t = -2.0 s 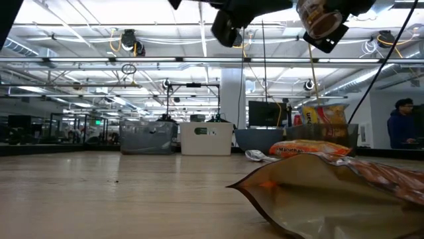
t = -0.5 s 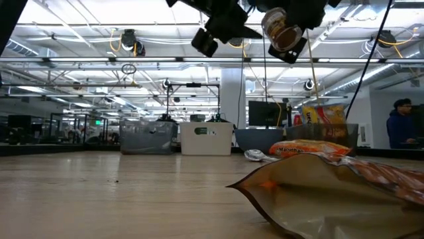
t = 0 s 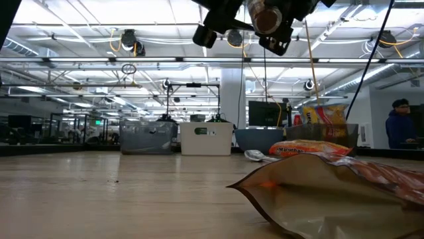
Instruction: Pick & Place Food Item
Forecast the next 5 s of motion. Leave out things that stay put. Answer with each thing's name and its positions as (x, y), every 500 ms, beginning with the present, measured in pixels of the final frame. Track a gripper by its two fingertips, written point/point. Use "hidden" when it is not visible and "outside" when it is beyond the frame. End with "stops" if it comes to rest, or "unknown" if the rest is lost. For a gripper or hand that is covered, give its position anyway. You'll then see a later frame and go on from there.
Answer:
robot's left gripper: (254, 29)/(266, 6) (238, 11)/outside (230, 2)/outside outside outside outside outside outside outside outside outside
robot's right gripper: (265, 5)/(258, 30) (260, 6)/(255, 29) outside/(253, 18) outside outside outside outside outside stops

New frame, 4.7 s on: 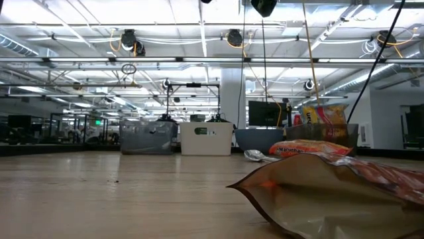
robot's left gripper: outside outside outside outside outside outside outside outside outside (208, 20)/(209, 6) (194, 63)/(198, 53)
robot's right gripper: outside outside outside outside outside outside outside outside outside/(271, 4) (272, 8)/(273, 32) (265, 30)/(269, 53)

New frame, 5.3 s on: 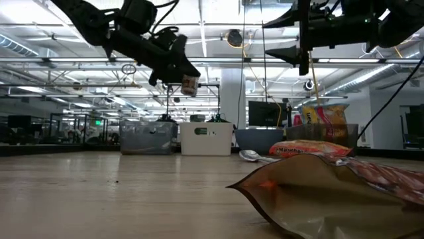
small spice jar: (190, 84) (207, 93) (222, 103) (223, 110) (222, 115) (220, 120) hidden hidden hidden hidden hidden
robot's left gripper: (194, 79)/(200, 72) (205, 86)/(214, 80) (225, 95)/(235, 92) (219, 108)/(230, 105) (226, 98)/(235, 95) (219, 113)/(229, 110) (220, 121)/(230, 118) (220, 126)/(230, 122) (220, 127)/(231, 123) (219, 126)/(234, 119) (228, 89)/(239, 79)
robot's right gripper: (262, 28)/(265, 51) (264, 22)/(266, 47) (269, 25)/(269, 50) (270, 28)/(271, 53) (271, 35)/(273, 60) stops

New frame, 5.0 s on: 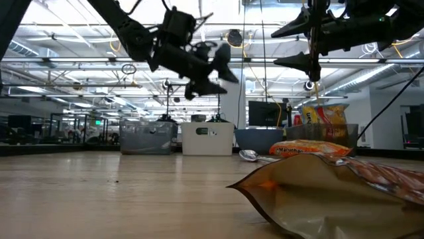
robot's left gripper: (228, 89)/(239, 79) (222, 38)/(229, 22) (204, 3)/outside outside outside outside outside outside outside (196, 32)/(199, 9) (222, 78)/(230, 54)
robot's right gripper: (271, 37)/(273, 62) (270, 24)/(271, 48) (270, 24)/(271, 47) (269, 28)/(273, 50) (269, 27)/(272, 50) (272, 16)/(270, 42) (278, 5)/(271, 35) (281, 19)/(275, 49) (272, 32)/(273, 58) (271, 36)/(273, 61) (274, 9)/(272, 35)

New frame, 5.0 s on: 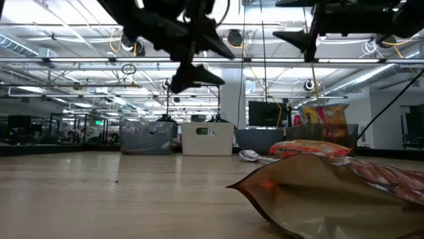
metal spoon: (266, 159) (266, 159) (266, 159) (266, 159) (266, 159) (266, 159) (266, 159) (263, 158) (246, 133) (224, 82) (216, 48)
robot's left gripper: (222, 78)/(230, 54) (230, 121)/(242, 102) (228, 137)/(242, 122) (229, 141)/(242, 126) (246, 155)/(260, 140) (235, 163)/(248, 149) (232, 166)/(242, 154) (234, 160)/(235, 159) (220, 124)/(220, 124) (186, 57)/(186, 57) (187, 35)/(187, 34)
robot's right gripper: (274, 9)/(272, 35) (298, 2)/(294, 28) (300, 2)/(297, 30) (300, 3)/(297, 31) (300, 6)/(297, 33) (300, 8)/(297, 35) (300, 8)/(297, 35) (300, 9)/(297, 36) (300, 10)/(297, 37) (297, 15)/(293, 43) (262, 34)/(258, 65)

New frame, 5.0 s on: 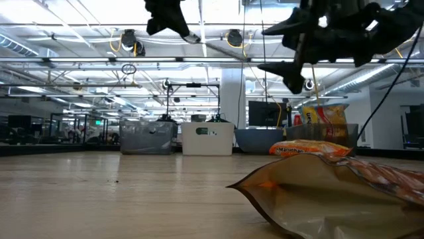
metal spoon: (216, 48) (231, 46) (237, 46) (233, 48) (235, 47) (248, 26) (260, 7) stops
robot's left gripper: (187, 35)/(187, 34) (208, 35)/(208, 35) (215, 29)/(215, 29) (213, 31)/(213, 30) (212, 34)/(215, 30) (209, 17)/(216, 2) outside (261, 3)/outside (262, 5)/outside (261, 7)/outside outside
robot's right gripper: (262, 34)/(258, 65) (239, 38)/(237, 69) (238, 43)/(236, 67) (238, 52)/(238, 55) (239, 49)/(238, 52) (241, 36)/(241, 38) (254, 3)/(254, 5) (255, 1)/(255, 4) stops

